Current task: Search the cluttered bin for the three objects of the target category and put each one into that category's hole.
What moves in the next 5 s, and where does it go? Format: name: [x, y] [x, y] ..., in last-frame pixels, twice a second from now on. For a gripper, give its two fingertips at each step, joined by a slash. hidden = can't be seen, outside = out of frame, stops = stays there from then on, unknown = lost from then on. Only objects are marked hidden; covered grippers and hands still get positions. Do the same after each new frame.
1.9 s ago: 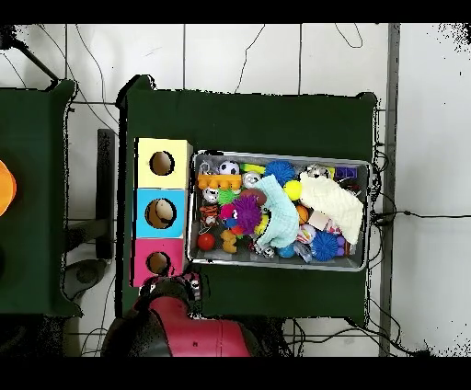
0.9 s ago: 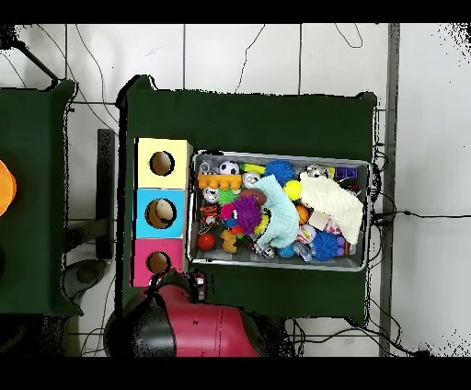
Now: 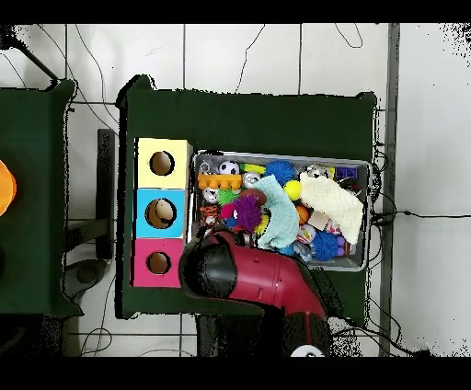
gripper: [224, 229]/[240, 230] [251, 228]/[266, 231] [270, 227]/[285, 232] [285, 228]/[299, 234] [294, 233]/[307, 241] [300, 231]/[310, 241] [306, 241]/[314, 253] [311, 250]/[316, 263] [311, 253]/[316, 266] [311, 253]/[316, 266] [305, 251]/[310, 264]

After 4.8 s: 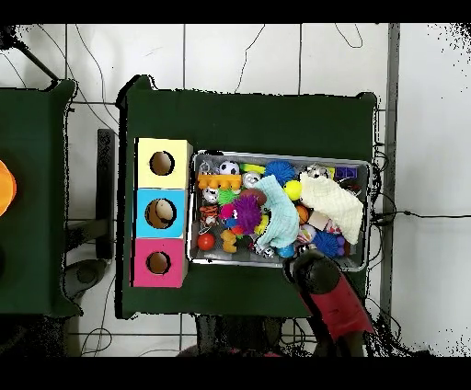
gripper: [308, 252]/[312, 265] [293, 248]/[299, 261] [294, 245]/[300, 258] [296, 244]/[302, 257] [299, 237]/[305, 251] [305, 226]/[312, 239] [306, 223]/[312, 236] [307, 223]/[312, 236] [301, 220]/[307, 234] [295, 214]/[300, 227] [294, 212]/[299, 225]

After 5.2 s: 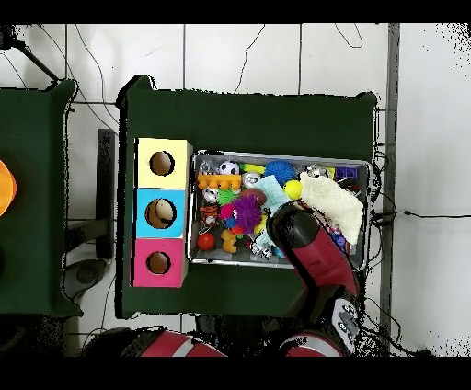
gripper: [296, 212]/[301, 225] [302, 209]/[308, 222] [309, 206]/[314, 220] [314, 220]/[318, 234] [316, 230]/[319, 244] [298, 227]/[302, 241] [290, 223]/[294, 237] [289, 223]/[294, 237] [288, 225]/[293, 238] [293, 226]/[298, 240] [297, 226]/[302, 240]

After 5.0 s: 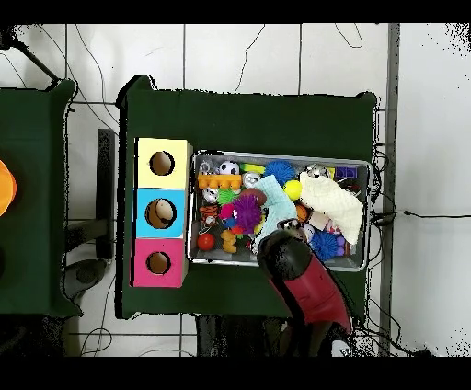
gripper: [297, 226]/[301, 240] [304, 228]/[308, 242] [306, 231]/[309, 245] [299, 232]/[303, 246] [291, 232]/[295, 245] [288, 235]/[292, 249] [286, 234]/[289, 248] [287, 232]/[290, 246] [288, 228]/[290, 242] stops

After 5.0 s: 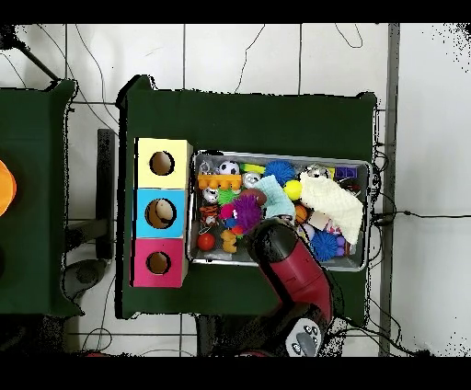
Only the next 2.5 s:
gripper: [288, 226]/[291, 240] [295, 226]/[297, 240] [303, 227]/[305, 241] [304, 226]/[305, 240] [302, 221]/[303, 236] [306, 222]/[307, 236]

